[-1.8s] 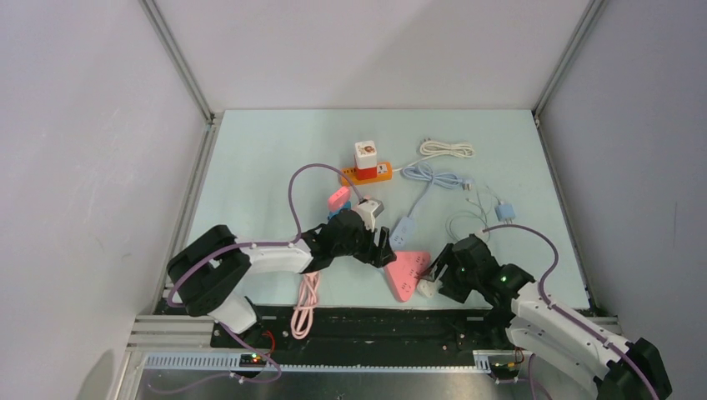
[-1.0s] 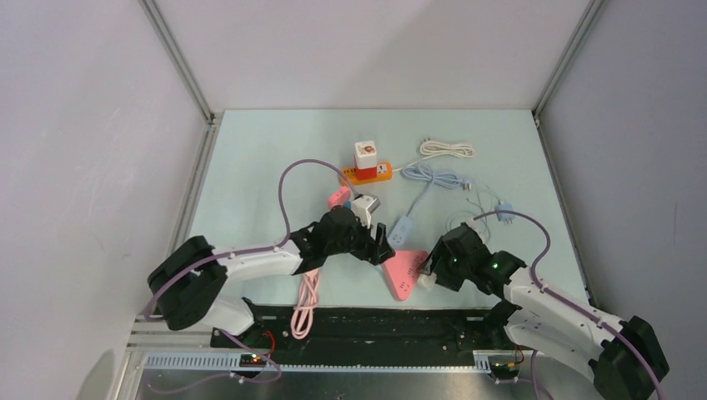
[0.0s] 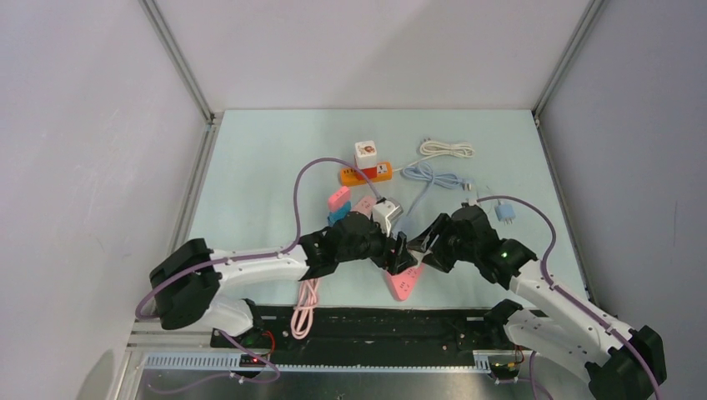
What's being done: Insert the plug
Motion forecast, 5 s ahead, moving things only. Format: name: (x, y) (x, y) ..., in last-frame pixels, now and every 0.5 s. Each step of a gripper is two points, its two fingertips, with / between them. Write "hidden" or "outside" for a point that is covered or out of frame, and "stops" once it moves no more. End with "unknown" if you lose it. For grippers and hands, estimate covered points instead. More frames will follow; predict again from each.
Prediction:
white plug adapter: (416, 257) (416, 256) (419, 253) (450, 271) (457, 275) (457, 275) (452, 275) (433, 257) (419, 244) (412, 240) (405, 235)
robot's left gripper: (400, 245)/(417, 260) (407, 247)/(416, 254) (407, 245)/(414, 249) (407, 240)/(410, 241) (401, 236)/(409, 241) (395, 234)/(404, 239) (394, 235)/(404, 241) (394, 236)/(408, 245) (397, 235)/(411, 243) (407, 231)/(416, 234) (407, 231)/(416, 232)
robot's right gripper: (408, 246)/(420, 258) (406, 244)/(417, 257) (406, 240)/(422, 258) (420, 231)/(438, 249) (447, 254)/(472, 274) (448, 264)/(473, 283) (448, 261)/(462, 273) (428, 243)/(440, 254) (409, 220)/(416, 225) (403, 220)/(409, 223) (400, 218)/(409, 223)

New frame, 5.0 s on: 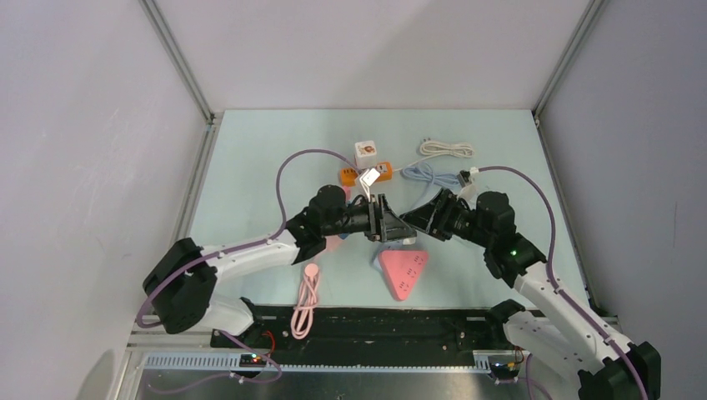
white plug adapter: (405, 235) (404, 235) (401, 225) (392, 211) (391, 199) (394, 194) (396, 195) (393, 198) (388, 202) (388, 203) (405, 210)
robot's left gripper: (407, 231)/(416, 232) (407, 235)/(411, 235) (399, 227)/(403, 227) (390, 212)/(391, 214) (390, 201)/(390, 203) (391, 195)/(392, 196) (381, 193)/(383, 193) (378, 194)/(385, 196) (383, 198)/(383, 198) (383, 199)/(384, 199) (374, 196)/(382, 202)
robot's right gripper: (400, 218)/(409, 223) (401, 221)/(413, 227) (406, 219)/(424, 225) (399, 213)/(406, 209) (392, 200)/(391, 199) (398, 195)/(398, 195) (402, 197)/(403, 197) (396, 199)/(397, 200) (389, 204)/(393, 206) (381, 207)/(385, 208) (392, 210)/(393, 210)

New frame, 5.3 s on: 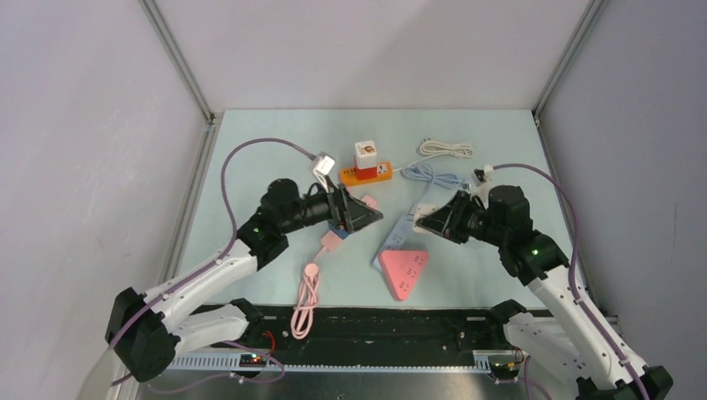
white plug adapter: (424, 218) (443, 240) (455, 254) (449, 250) (441, 254) (438, 259) (438, 258) (438, 257) (434, 256) (429, 255) (425, 254)
pink triangular power strip: (404, 272) (404, 272) (407, 271) (416, 261) (420, 255) (420, 255) (420, 255) (420, 255) (417, 255) stops
light blue power strip: (394, 242) (394, 242) (395, 240) (399, 233) (403, 230) stops
robot's left gripper: (367, 205)/(382, 214) (373, 257)/(374, 258) (380, 287)/(380, 287) (401, 258)/(401, 258) (383, 236)/(400, 250) (390, 229)/(410, 237) (389, 235)/(405, 243) (389, 236)/(405, 245) (388, 237)/(404, 246) (392, 236)/(406, 244) (394, 234)/(406, 241)
robot's right gripper: (419, 222)/(421, 224) (443, 251)/(447, 254) (452, 254)/(456, 256) (447, 248)/(451, 250) (433, 246)/(437, 248) (434, 255)/(437, 257) (436, 254)/(440, 257) (434, 254)/(437, 256) (429, 254)/(432, 256) (426, 253)/(430, 255) (422, 250)/(425, 253)

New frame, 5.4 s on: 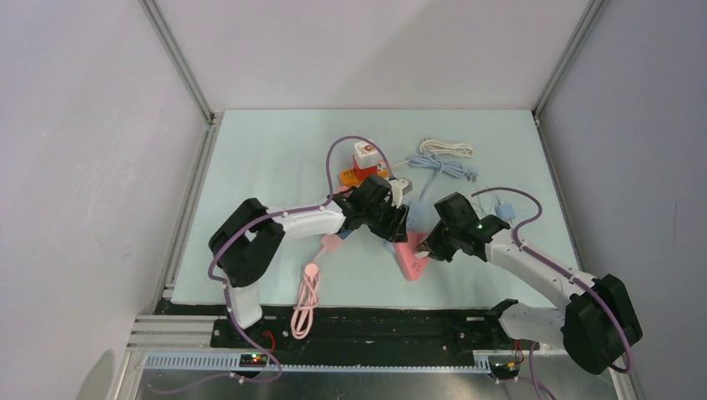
robot's left gripper: (395, 234)/(407, 241) (401, 231)/(411, 236) (407, 233)/(414, 237) (409, 233)/(414, 236) (410, 233)/(414, 235) (411, 233)/(414, 235) (413, 233)/(415, 235) (413, 233)/(415, 234) (414, 233)/(415, 234) (414, 233)/(415, 234) (407, 234)/(411, 236)
robot's right gripper: (420, 249)/(423, 252) (425, 251)/(428, 254) (428, 252)/(432, 255) (431, 255)/(434, 258) (429, 254)/(433, 257) (427, 253)/(431, 256) (430, 255)/(434, 258) (430, 255)/(434, 258) (428, 257)/(432, 259) (426, 258)/(430, 260) (414, 227)/(438, 242)

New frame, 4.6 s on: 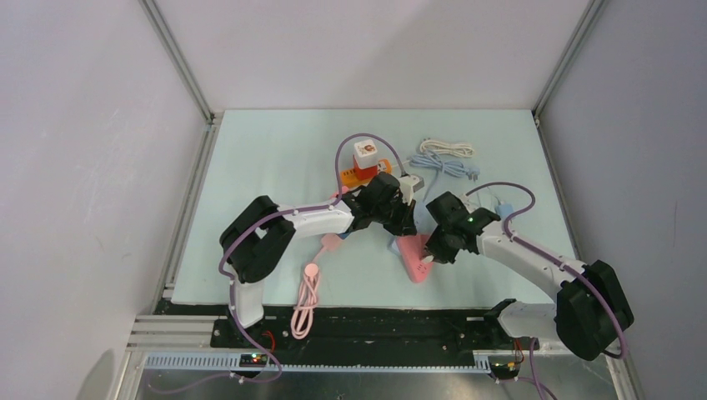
light blue charger plug: (505, 211) hidden hidden (505, 211) (505, 211) (501, 203) (483, 180) (460, 173) (440, 168) (435, 170) (430, 171)
robot's left gripper: (414, 233)/(415, 234) (396, 234)/(404, 239) (392, 208)/(409, 218) (379, 177)/(406, 193) (374, 173)/(400, 188) (377, 174)/(402, 188) (405, 161)/(426, 176) (416, 157)/(434, 161) (406, 157)/(428, 158) (407, 157)/(426, 154) (408, 150)/(423, 146)
robot's right gripper: (426, 257)/(430, 260) (419, 206)/(445, 225) (487, 187)/(509, 211) (503, 195)/(520, 214) (498, 202)/(517, 222) (498, 207)/(511, 220) (466, 168)/(482, 179) (436, 153)/(454, 156) (423, 161)/(440, 160) (419, 161)/(435, 159) (415, 168)/(429, 164)

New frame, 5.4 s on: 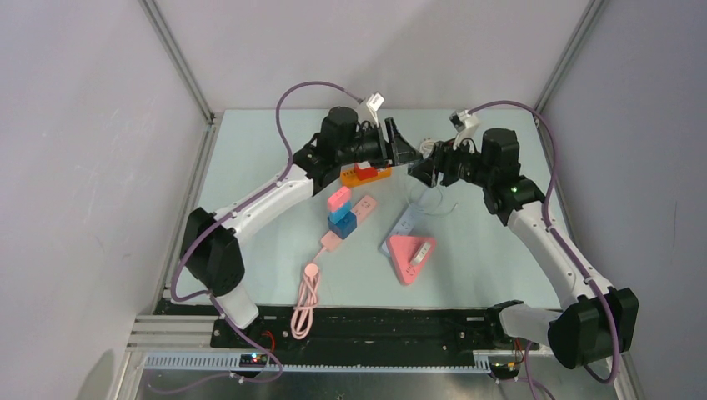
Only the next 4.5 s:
light blue charger plug: (425, 172) (421, 175) (417, 179) (413, 176) (413, 152) (414, 125) (415, 112) (414, 106) (410, 114) (408, 123)
robot's left gripper: (408, 158)/(421, 156) (410, 164)/(420, 164) (411, 169)/(414, 169) (412, 171)/(413, 171) (409, 146)/(410, 146) (409, 115)/(410, 113) (411, 104)/(412, 102) (410, 108)/(414, 98) (410, 116)/(412, 111) (401, 127)/(405, 123)
robot's right gripper: (411, 170)/(424, 163) (406, 174)/(420, 166) (404, 178)/(418, 171) (402, 180)/(425, 171) (419, 164)/(434, 164) (423, 127)/(426, 138) (415, 114)/(414, 121) (412, 112)/(411, 116) (410, 116)/(409, 125) (425, 145)/(430, 154)

